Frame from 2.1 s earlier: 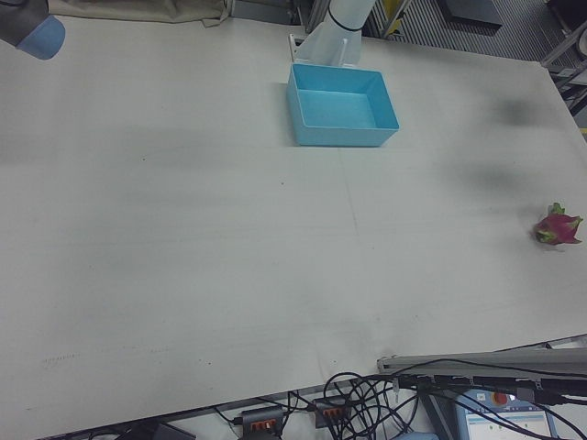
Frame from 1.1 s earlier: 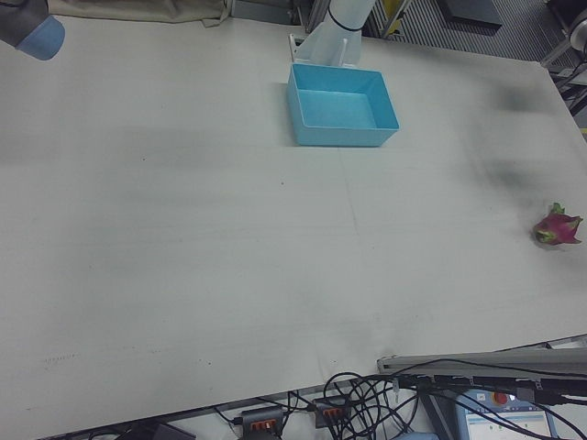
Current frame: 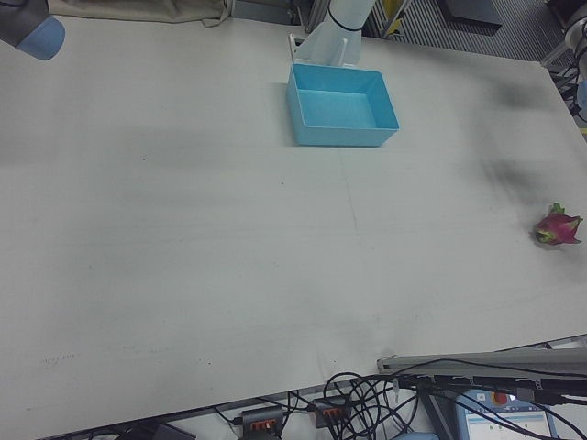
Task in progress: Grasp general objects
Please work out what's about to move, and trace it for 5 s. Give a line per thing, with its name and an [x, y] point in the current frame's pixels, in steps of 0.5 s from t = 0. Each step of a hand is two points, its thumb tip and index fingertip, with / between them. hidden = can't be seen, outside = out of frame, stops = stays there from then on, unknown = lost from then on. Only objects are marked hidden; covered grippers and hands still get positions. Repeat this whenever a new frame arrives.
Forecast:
white five-fingered robot hand: outside outside outside outside outside [568, 189]/[585, 237] [567, 193]/[585, 242] [565, 197]/[585, 246] [563, 201]/[585, 250] [561, 204]/[585, 253] [557, 204]/[585, 254]

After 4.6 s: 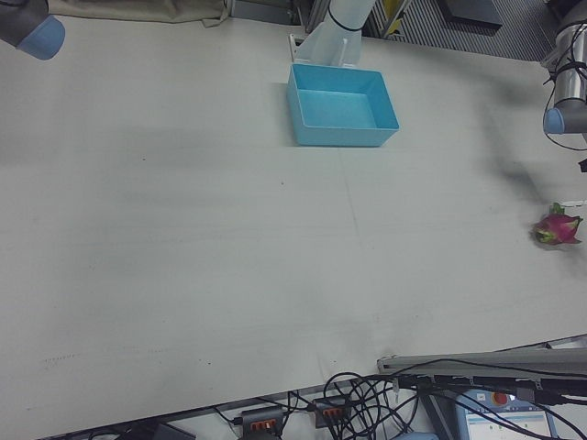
white five-fingered robot hand: [560, 204]/[585, 254] [557, 204]/[585, 254] [553, 204]/[585, 255] [551, 203]/[585, 255] [549, 203]/[585, 255] [548, 203]/[585, 256] [545, 203]/[585, 257] [543, 203]/[583, 257] [541, 204]/[581, 258] stops

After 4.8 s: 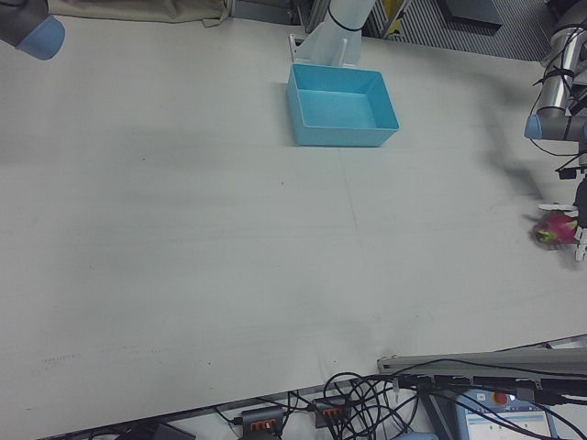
pink dragon fruit: [558, 227] [557, 225] [557, 224] [558, 220] [560, 215] [561, 205] [561, 190] [560, 176] [546, 121] [503, 75] [428, 44]
white five-fingered robot hand: [538, 206]/[579, 259] [540, 210]/[572, 252] [542, 214]/[564, 244] [545, 209]/[562, 238] [548, 197]/[562, 232] [551, 182]/[564, 221] [555, 163]/[567, 207] [558, 144]/[570, 192] [559, 95]/[552, 134] [525, 50]/[503, 85] [450, 16]/[423, 51]

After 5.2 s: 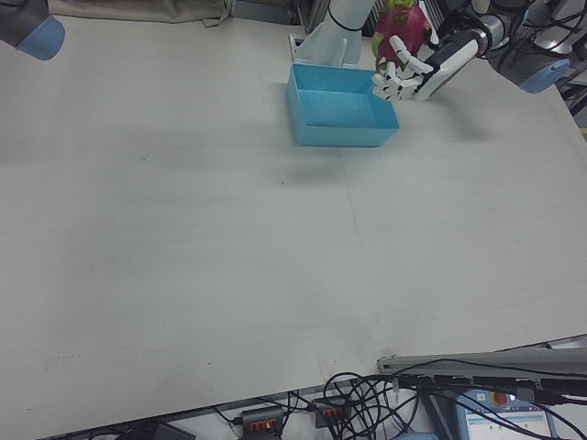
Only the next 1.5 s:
pink dragon fruit: [401, 32] [388, 18] [366, 34] [331, 92]
white five-fingered robot hand: [422, 4]/[393, 38] [415, 1]/[374, 26] [408, 0]/[356, 24] [404, 0]/[343, 38]

